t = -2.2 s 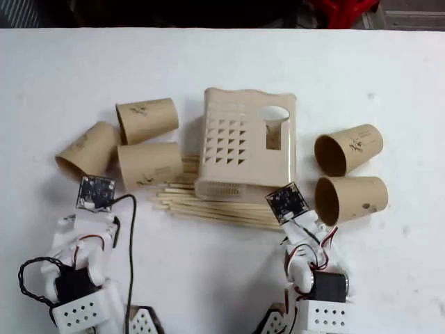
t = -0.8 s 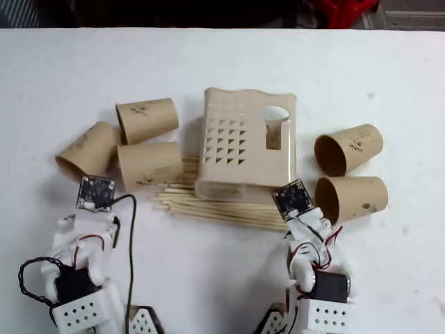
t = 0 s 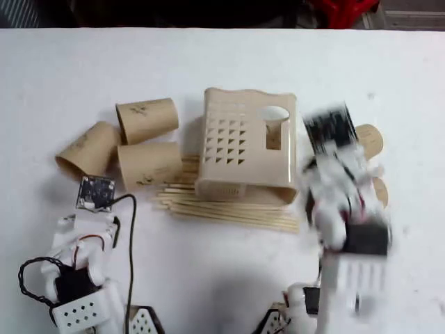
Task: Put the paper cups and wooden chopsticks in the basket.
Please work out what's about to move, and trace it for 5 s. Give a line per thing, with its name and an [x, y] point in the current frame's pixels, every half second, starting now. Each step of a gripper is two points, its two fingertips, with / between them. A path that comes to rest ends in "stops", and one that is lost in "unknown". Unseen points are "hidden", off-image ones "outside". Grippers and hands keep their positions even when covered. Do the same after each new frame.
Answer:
beige plastic basket: [248, 145] [248, 145] [248, 145] [244, 137] [242, 112] [249, 76] [249, 65] [252, 66] [256, 70] [246, 79] [248, 83]
right gripper: [320, 153]/[337, 149] [278, 114]/[311, 106] [275, 124]/[305, 119] [277, 124]/[296, 121] [284, 100]/[294, 98] [287, 50]/[299, 49] [282, 36]/[293, 33] [286, 46]/[297, 45] [293, 60]/[304, 62] [280, 71]/[291, 71] [279, 87]/[295, 86]

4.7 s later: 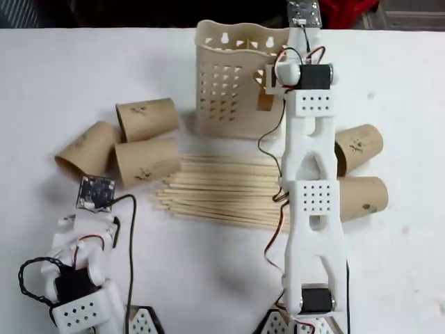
beige plastic basket: [246, 80] [249, 85] [251, 90] [254, 96] [254, 98] [255, 100] [254, 107] stops
right gripper: [280, 72]/[291, 73] [278, 96]/[297, 95] [279, 106]/[302, 104] [281, 109]/[307, 106] [280, 114]/[309, 111] [284, 111]/[312, 109] [291, 134]/[318, 130] [311, 158]/[344, 150] [335, 190]/[374, 180] [340, 203]/[387, 188] [329, 202]/[366, 191]

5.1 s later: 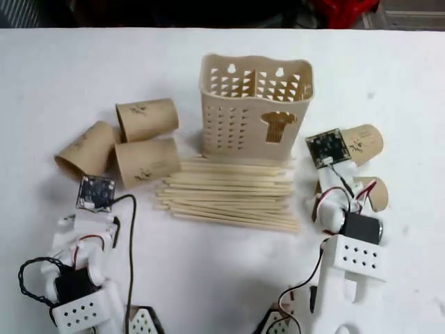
beige plastic basket: [254, 107] [254, 107] [254, 107] [254, 107] [254, 107] [254, 107] [258, 106] [270, 102] [273, 108] [274, 111] [267, 110]
brown paper cup: [350, 199] [353, 198] [364, 203] [343, 132] [309, 82] [276, 58] [286, 79] [303, 90] [303, 95] [303, 99] [295, 96]
right gripper: [327, 202]/[362, 192] [337, 202]/[353, 198] [366, 202]/[376, 200] [362, 125]/[375, 126] [332, 78]/[345, 79] [297, 60]/[308, 60] [301, 77]/[316, 78] [303, 82]/[332, 83] [315, 87]/[343, 90] [319, 94]/[345, 96] [300, 101]/[322, 100]

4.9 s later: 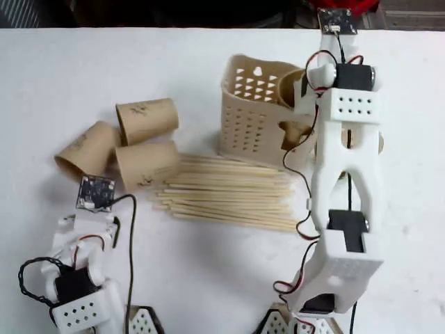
beige plastic basket: [273, 112] [241, 101] [240, 103] stops
brown paper cup: [302, 100] [266, 81] [266, 85] [266, 88] stops
brown paper cup: [348, 150] [348, 150] [348, 150] [348, 150] [349, 150] [350, 151] [351, 153] [352, 155] [365, 151] [333, 102] [290, 76]
right gripper: [305, 106]/[328, 105] [284, 80]/[296, 79] [301, 89]/[323, 89] [318, 99]/[351, 99] [334, 110]/[374, 110] [340, 128]/[383, 122] [346, 146]/[391, 134] [353, 161]/[388, 148] [374, 157]/[385, 155] [355, 106]/[367, 104] [313, 79]/[325, 77]

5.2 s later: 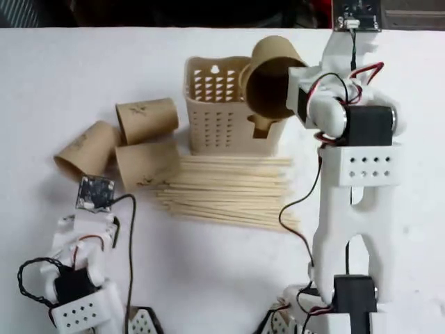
brown paper cup: [276, 78] [272, 90] [275, 73] [273, 71] [270, 77] [267, 81] [267, 84] [268, 89] [267, 85] stops
left gripper: [89, 209]/[96, 210] [89, 209]/[96, 210] [89, 209]/[96, 210] [89, 209]/[96, 210] [89, 209]/[96, 210] [89, 209]/[96, 210] [89, 209]/[96, 210] [89, 209]/[96, 210] [89, 209]/[96, 210] [89, 209]/[96, 210] [90, 219]/[97, 220]
right gripper: [296, 79]/[308, 78] [292, 88]/[305, 87] [282, 77]/[312, 71] [267, 56]/[299, 55] [246, 52]/[275, 51] [247, 73]/[267, 67] [277, 86]/[288, 82] [282, 97]/[292, 93] [291, 74]/[301, 70] [306, 129]/[317, 126] [304, 204]/[312, 200]

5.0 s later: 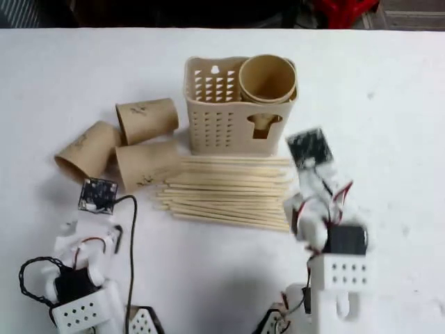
brown paper cup: [88, 153] [88, 153] [88, 153] [88, 153] [75, 146] [60, 139] [58, 140] [58, 140] [58, 140] [59, 137] [61, 131]
left gripper: [90, 219]/[97, 220] [42, 188]/[63, 189] [36, 178]/[95, 176] [52, 166]/[97, 148] [58, 152]/[82, 139] [49, 134]/[60, 128] [29, 121]/[48, 114] [17, 160]/[40, 161] [19, 176]/[38, 189] [21, 139]/[45, 156] [31, 120]/[46, 135]
right gripper: [304, 204]/[312, 200] [297, 221]/[304, 218] stops

